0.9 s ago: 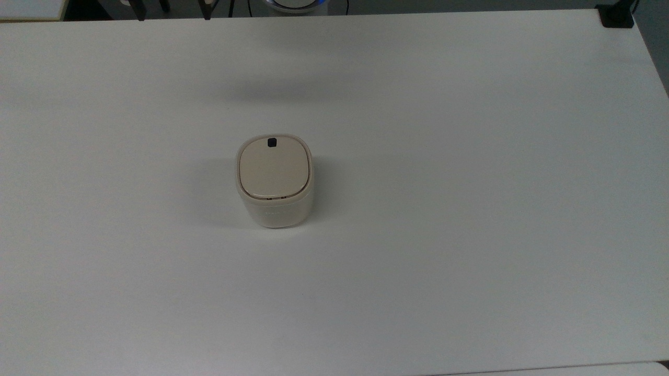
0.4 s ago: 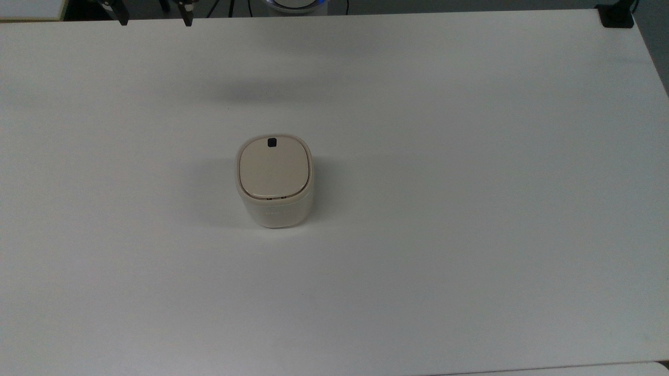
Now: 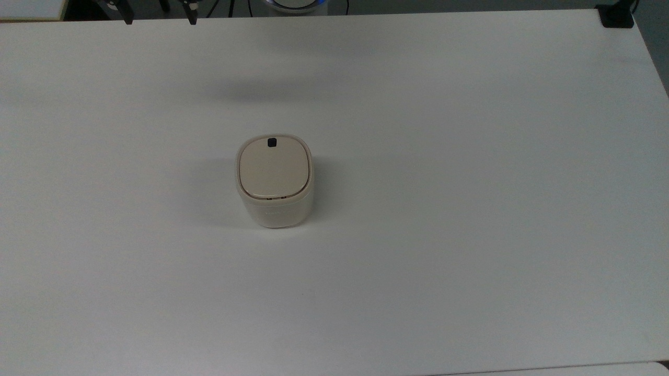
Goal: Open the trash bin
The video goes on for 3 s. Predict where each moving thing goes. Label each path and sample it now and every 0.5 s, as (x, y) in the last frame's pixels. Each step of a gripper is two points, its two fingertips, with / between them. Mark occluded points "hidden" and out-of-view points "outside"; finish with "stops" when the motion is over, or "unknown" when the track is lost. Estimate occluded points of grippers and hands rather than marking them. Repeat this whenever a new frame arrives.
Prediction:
gripper: (138, 22)/(195, 23) (141, 31)/(197, 29) (180, 67)/(203, 62) (257, 115)/(257, 115) (287, 163)/(287, 163) (288, 169)/(288, 169) (258, 117)/(261, 117)

